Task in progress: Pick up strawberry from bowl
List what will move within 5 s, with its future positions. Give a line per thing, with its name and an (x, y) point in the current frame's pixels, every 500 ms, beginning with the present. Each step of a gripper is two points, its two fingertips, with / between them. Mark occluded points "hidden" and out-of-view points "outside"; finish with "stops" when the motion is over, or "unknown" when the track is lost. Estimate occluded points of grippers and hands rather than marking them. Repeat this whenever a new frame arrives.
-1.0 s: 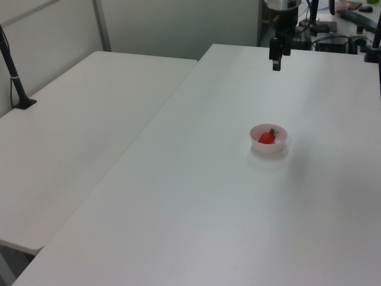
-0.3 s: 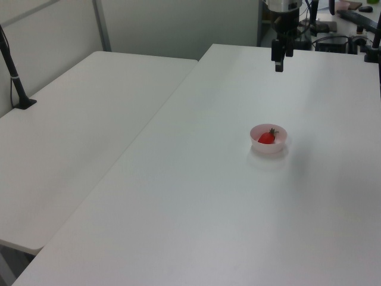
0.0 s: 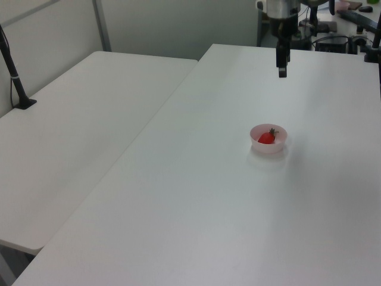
red strawberry: (267, 138) (267, 138) (267, 138) (267, 138) (266, 139) (266, 139) (264, 132) (265, 111) (269, 93) (271, 90) (271, 90)
gripper: (287, 63)/(284, 78) (276, 99)/(280, 112) (267, 125)/(273, 136) (263, 131)/(272, 142) (265, 136)/(274, 146) (267, 138)/(272, 144) (266, 131)/(270, 138) (267, 111)/(270, 117) (271, 90)/(271, 97) (277, 66)/(276, 80) (282, 42)/(272, 56)

